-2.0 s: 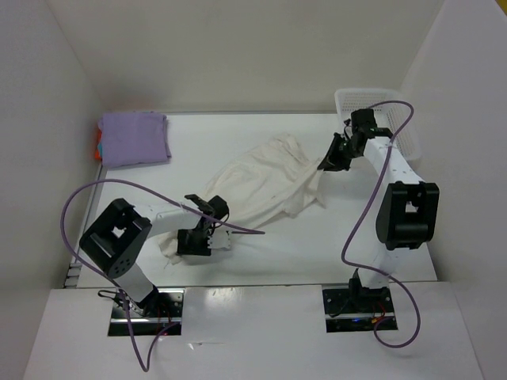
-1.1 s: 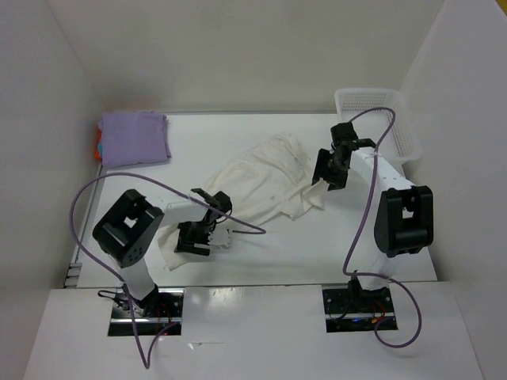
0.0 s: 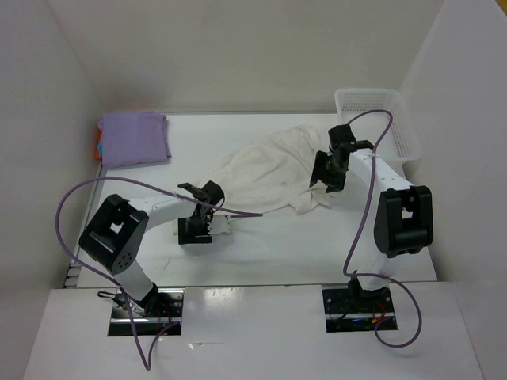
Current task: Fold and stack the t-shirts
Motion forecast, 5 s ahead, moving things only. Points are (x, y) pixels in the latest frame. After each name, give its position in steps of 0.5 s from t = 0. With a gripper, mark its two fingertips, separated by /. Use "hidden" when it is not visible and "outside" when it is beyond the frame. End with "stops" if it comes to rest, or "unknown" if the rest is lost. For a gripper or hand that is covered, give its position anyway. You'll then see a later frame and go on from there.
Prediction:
left gripper: (179, 244)/(212, 241) (166, 236)/(192, 234) (163, 232)/(183, 231) (163, 228)/(173, 228) (163, 226)/(172, 227) (164, 224)/(173, 225) (162, 221)/(169, 223) (159, 218)/(166, 221) (147, 202)/(153, 206) (158, 213)/(176, 213) (187, 249)/(220, 246)
right gripper: (310, 187)/(326, 192) (311, 187)/(333, 195) (317, 203)/(331, 207) (318, 211)/(336, 212) (322, 212)/(344, 212) (321, 202)/(331, 202) (320, 194)/(327, 195) (321, 189)/(329, 190) (324, 168)/(328, 170) (323, 157)/(326, 159) (313, 176)/(316, 178)

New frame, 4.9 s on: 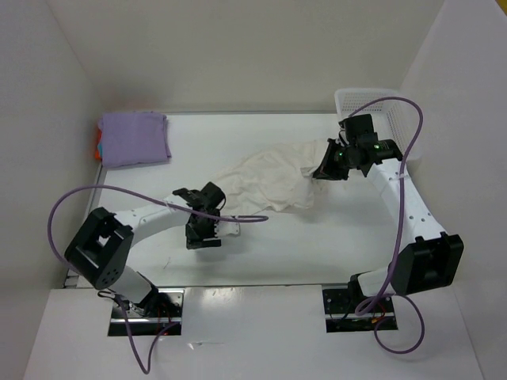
white t-shirt: (267, 181) (265, 181) (268, 180) (269, 180) (267, 180) (264, 179) (263, 172) (256, 185) (250, 194) (245, 205) (244, 210)
left gripper: (188, 249)/(221, 245) (185, 247)/(218, 244) (186, 238)/(219, 233) (191, 238)/(222, 233) (189, 230)/(210, 227) (163, 205)/(168, 208) (100, 161)/(104, 165) (82, 140)/(85, 143) (128, 147)/(131, 149) (159, 162)/(163, 164) (156, 183)/(160, 186)
right gripper: (313, 176)/(316, 178) (313, 176)/(316, 178) (314, 177)/(317, 179) (314, 177)/(317, 180) (314, 176)/(318, 179) (335, 168)/(338, 170) (397, 146)/(401, 149) (410, 133)/(414, 135) (359, 140)/(363, 142) (322, 156)/(325, 158) (320, 183)/(324, 185)

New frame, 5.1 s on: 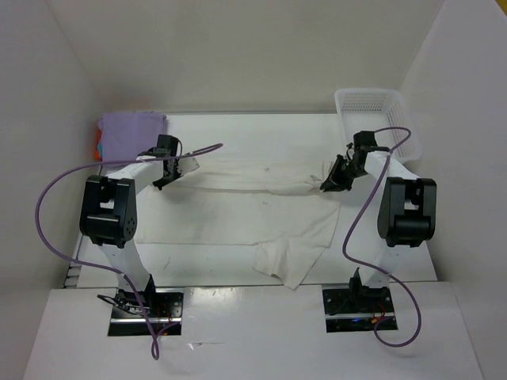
right gripper: (320, 188)/(324, 191) (319, 181)/(330, 187) (318, 184)/(328, 188) (317, 186)/(325, 189) (315, 187)/(323, 188) (314, 173)/(321, 176) (311, 161)/(319, 165) (299, 170)/(309, 177) (296, 171)/(305, 177) (296, 171)/(301, 174) (295, 183)/(298, 186)

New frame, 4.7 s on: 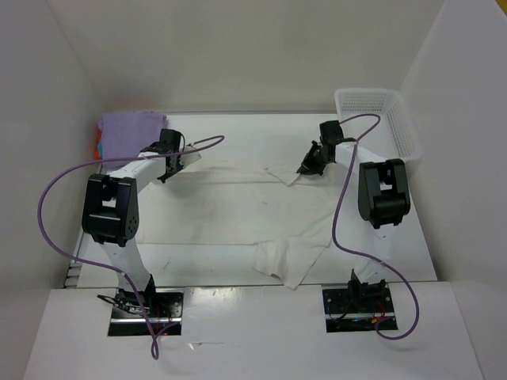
left gripper: (158, 179)/(164, 183) (155, 193)/(161, 198) (155, 193)/(160, 197) (159, 169)/(163, 172) (160, 159)/(164, 162) (159, 165)/(163, 167) (156, 180)/(160, 183) stops
right gripper: (296, 172)/(300, 174) (294, 193)/(297, 195) (291, 205)/(295, 207) (292, 174)/(296, 176) (299, 154)/(303, 156) (296, 162)/(300, 163) (274, 207)/(283, 210) (292, 202)/(302, 206) (303, 198)/(311, 201) (305, 197)/(310, 199) (304, 195)/(309, 197)

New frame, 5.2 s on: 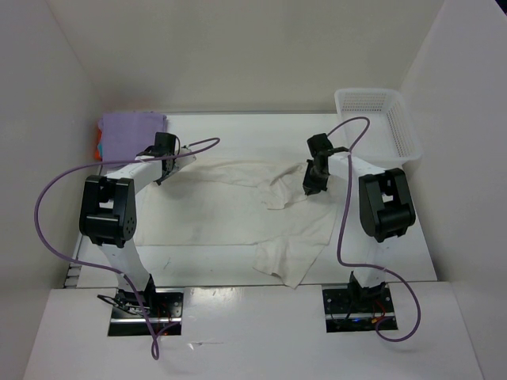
left gripper: (155, 181)/(159, 185) (155, 181)/(159, 185) (155, 179)/(159, 182) (153, 168)/(157, 172) (149, 180)/(154, 184) (148, 193)/(153, 197) (143, 192)/(152, 201) (200, 192)/(225, 194) (241, 189)/(271, 187) (262, 193)/(289, 192) (269, 198)/(290, 198)
right gripper: (304, 193)/(308, 196) (304, 195)/(307, 196) (305, 179)/(308, 180) (318, 146)/(321, 148) (322, 168)/(326, 169) (319, 191)/(323, 192) (317, 197)/(320, 198) (312, 193)/(315, 194) (308, 165)/(311, 167) (305, 152)/(308, 153) (303, 155)/(306, 156)

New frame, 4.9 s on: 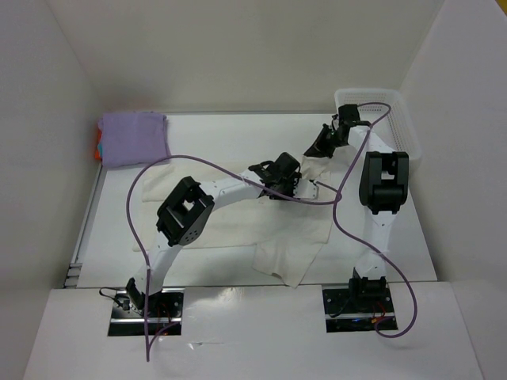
left gripper: (270, 199)/(292, 199) (265, 195)/(284, 193) (261, 199)/(277, 201) (257, 202)/(267, 201) (256, 202)/(267, 201) (253, 204)/(265, 205) (241, 203)/(256, 206) (234, 199)/(249, 204) (180, 180)/(195, 189) (148, 175)/(166, 186) (143, 178)/(161, 188)
right gripper: (303, 154)/(307, 156) (303, 156)/(306, 158) (303, 159)/(306, 161) (302, 160)/(305, 161) (303, 177)/(307, 179) (304, 193)/(307, 195) (304, 211)/(309, 214) (311, 179)/(318, 184) (312, 172)/(323, 178) (315, 171)/(325, 176) (315, 165)/(324, 169)

